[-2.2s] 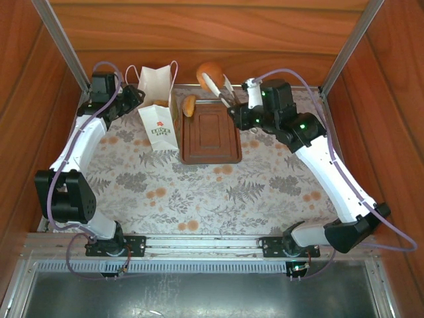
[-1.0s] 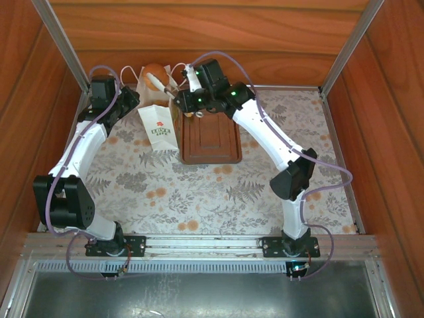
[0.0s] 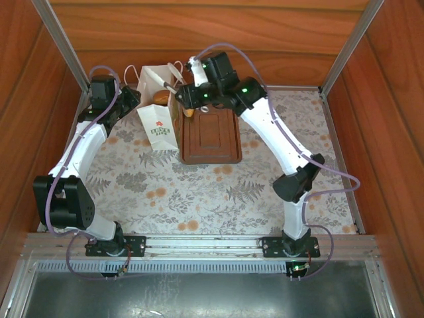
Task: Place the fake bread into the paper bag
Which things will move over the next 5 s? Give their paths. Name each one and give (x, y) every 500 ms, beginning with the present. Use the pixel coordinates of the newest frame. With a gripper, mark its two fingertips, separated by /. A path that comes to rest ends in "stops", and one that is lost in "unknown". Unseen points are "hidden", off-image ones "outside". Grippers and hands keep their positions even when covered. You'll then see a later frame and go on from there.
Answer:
golden oblong bread: (189, 105) (189, 105) (189, 105) (189, 106) (190, 104) (191, 105) (199, 97) (202, 79) (186, 69) (154, 71) (157, 84)
white-tipped metal tongs: (176, 87) (210, 90) (216, 102) (203, 107) (195, 111) (197, 114) (207, 112) (215, 104) (203, 99) (170, 96) (170, 103)
robot's left gripper: (136, 96)/(139, 93) (128, 97)/(136, 90) (118, 107)/(132, 96) (121, 122)/(134, 110) (120, 121)/(134, 109) (120, 121)/(134, 109) (113, 120)/(127, 107) (107, 104)/(120, 90) (118, 98)/(128, 88) (127, 99)/(133, 91) (131, 99)/(135, 93)
robot's right gripper: (178, 96)/(191, 92) (219, 83)/(232, 83) (214, 111)/(226, 114) (198, 112)/(210, 114) (193, 117)/(205, 119) (194, 120)/(203, 121) (204, 119)/(212, 120) (223, 109)/(230, 110) (201, 110)/(207, 110) (172, 105)/(179, 104) (171, 111)/(181, 110)

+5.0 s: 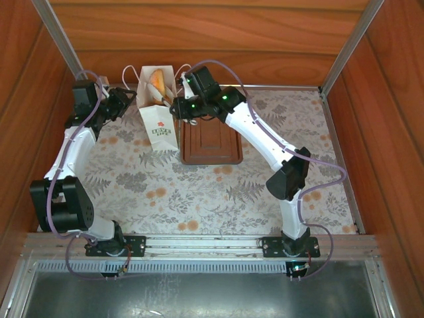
golden oblong bread: (157, 84) (153, 97) stops
white-tipped metal tongs: (170, 103) (172, 101) (202, 98) (228, 114) (232, 137) (223, 142) (215, 145) (216, 152) stops
robot's left gripper: (131, 99)/(135, 93) (130, 100)/(135, 92) (113, 99)/(123, 87) (99, 127)/(111, 110) (104, 150)/(116, 132) (104, 155)/(116, 136) (103, 151)/(115, 131) (99, 143)/(111, 124) (96, 140)/(107, 120) (91, 139)/(108, 122) (91, 146)/(113, 132)
robot's right gripper: (171, 111)/(181, 110) (172, 109)/(184, 108) (197, 99)/(208, 96) (234, 127)/(246, 126) (235, 152)/(246, 150) (222, 150)/(233, 147) (216, 153)/(226, 149) (216, 163)/(230, 158) (222, 151)/(243, 146) (267, 129)/(292, 133) (298, 146)/(321, 158)

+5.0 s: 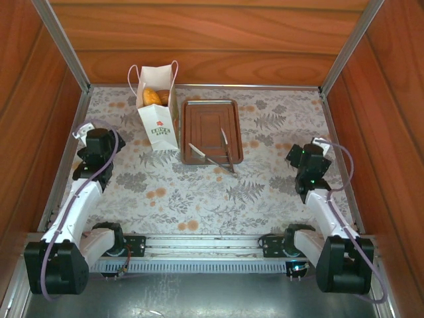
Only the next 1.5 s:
robot's left gripper: (90, 146)/(113, 133) (88, 156)/(111, 144) (98, 149)/(121, 143) (104, 143)/(127, 140)
robot's right gripper: (298, 147)/(320, 158) (273, 146)/(295, 149) (273, 138)/(294, 141) (272, 138)/(294, 141)

